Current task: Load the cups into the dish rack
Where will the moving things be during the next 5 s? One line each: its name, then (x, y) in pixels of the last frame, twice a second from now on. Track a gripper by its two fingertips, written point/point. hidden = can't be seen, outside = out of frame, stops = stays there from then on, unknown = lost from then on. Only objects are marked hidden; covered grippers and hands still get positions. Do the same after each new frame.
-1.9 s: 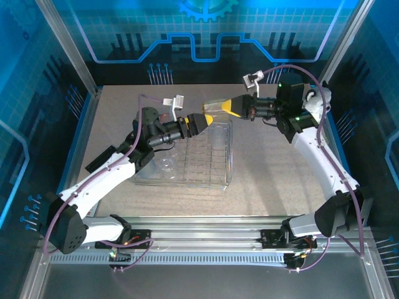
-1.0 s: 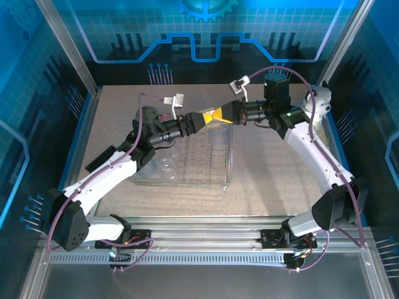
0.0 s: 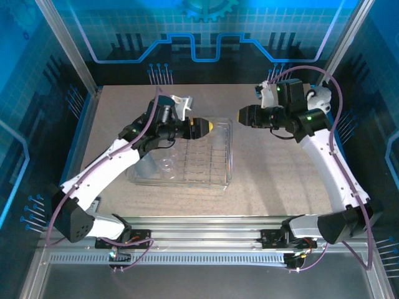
amber translucent cup: (204, 126) (220, 131) (221, 140) (220, 143) (221, 143) (221, 145) stops
robot's left gripper: (198, 125)/(209, 126) (212, 133)/(225, 137) (208, 141)/(221, 148) (209, 146)/(221, 153) (211, 143)/(222, 151) (211, 143)/(222, 152) (211, 143)/(222, 153) (209, 141)/(222, 154) (209, 141)/(223, 154) (208, 138)/(222, 152) (199, 137)/(216, 152)
robot's right gripper: (238, 116)/(243, 117) (276, 118)/(299, 119) (282, 117)/(304, 118) (286, 117)/(310, 120) (288, 118)/(311, 122) (290, 118)/(314, 123) (290, 118)/(314, 124) (291, 120)/(315, 126) (289, 120)/(311, 126) (290, 125)/(309, 135) (308, 133)/(326, 148)

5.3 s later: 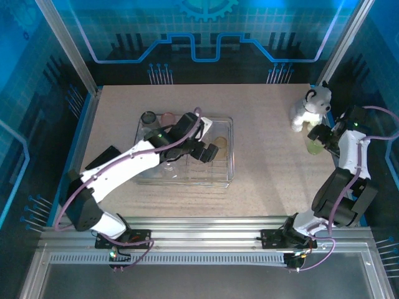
green translucent cup: (316, 140) (316, 140) (316, 140) (316, 140) (316, 141) (315, 143) hidden hidden (224, 127) (213, 129) (206, 131)
robot's left gripper: (192, 138)/(212, 150) (196, 141)/(215, 152) (195, 140)/(214, 151) (193, 140)/(212, 150) (193, 141)/(212, 151) (196, 145)/(214, 154) (191, 146)/(209, 152) (194, 144)/(208, 147) (202, 139)/(213, 139) (205, 137)/(215, 137) (199, 132)/(208, 132)
robot's right gripper: (312, 137)/(329, 150) (302, 141)/(318, 150) (306, 132)/(323, 139) (302, 135)/(317, 139) (308, 141)/(316, 142) (313, 143)/(313, 143) (299, 136)/(299, 136) (253, 126)/(253, 126) (223, 124)/(223, 124) (211, 125)/(211, 125) (207, 127)/(207, 127)

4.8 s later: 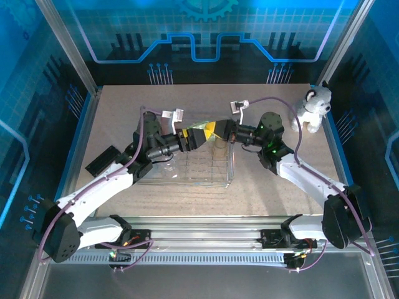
green translucent cup: (206, 131) (205, 131) (201, 132) (210, 140) (217, 150) (219, 158) (220, 160) stops
robot's left gripper: (200, 132)/(209, 132) (199, 133)/(206, 133) (197, 134)/(205, 135) (201, 135)/(211, 139) (215, 153)/(226, 162) (212, 154)/(221, 165) (213, 153)/(221, 166) (213, 153)/(221, 166) (214, 154)/(222, 167) (214, 153)/(224, 168) (210, 149)/(221, 166)
robot's right gripper: (207, 127)/(207, 127) (207, 126)/(207, 127) (213, 118)/(221, 120) (271, 124)/(297, 121) (271, 139)/(296, 132) (271, 140)/(297, 132) (270, 141)/(296, 132) (268, 145)/(293, 134) (267, 146)/(292, 135) (268, 146)/(293, 134) (270, 145)/(296, 135)

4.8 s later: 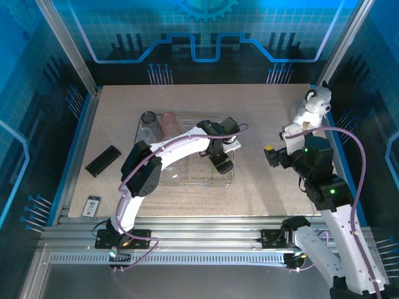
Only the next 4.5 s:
amber translucent cup: hidden hidden (221, 146) (221, 146) (222, 146) (226, 146) (230, 145) (233, 145) stops
green translucent cup: (220, 162) (220, 162) (219, 162) (219, 162) (220, 162) (225, 161) (229, 161) (233, 161) stops
wire dish rack: (184, 149) (184, 149) (184, 149) (184, 149) (185, 149) (189, 149) (193, 149) (197, 149) stops
dark gray translucent cup: (152, 124) hidden hidden hidden (152, 124) (156, 124) (160, 124) (163, 125) stops
pink translucent cup: (171, 126) (171, 126) (171, 126) (171, 126) (172, 126) (176, 126) (180, 126) (183, 127) stops
blue translucent cup: hidden hidden (146, 161) (146, 161) (147, 161) (151, 161) (155, 162) (159, 162) stops
clear plastic cup: (170, 166) (170, 166) (170, 166) (170, 166) (171, 166) (175, 167) (180, 167) (183, 167) stops
clear plastic cup: hidden hidden (171, 148) (171, 148) (172, 148) (176, 148) (181, 148) (185, 148) stops
clear plastic cup: (148, 139) (148, 139) (148, 139) (148, 139) (149, 139) (153, 139) (157, 139) (161, 140) (163, 140) (165, 140)
robot's left gripper: (212, 152)/(224, 168) (199, 134)/(213, 152) (96, 128)/(122, 120) (90, 152)/(109, 139) (108, 153)/(128, 143) (119, 152)/(139, 145) (120, 143)/(140, 139) (122, 137)/(142, 134) (130, 131)/(150, 131) (129, 130)/(149, 130)
robot's right gripper: (270, 145)/(296, 134) (271, 143)/(297, 136) (270, 147)/(295, 142) (289, 146)/(313, 152) (292, 143)/(315, 152) (288, 144)/(310, 151) (276, 142)/(296, 147) (257, 138)/(277, 136) stops

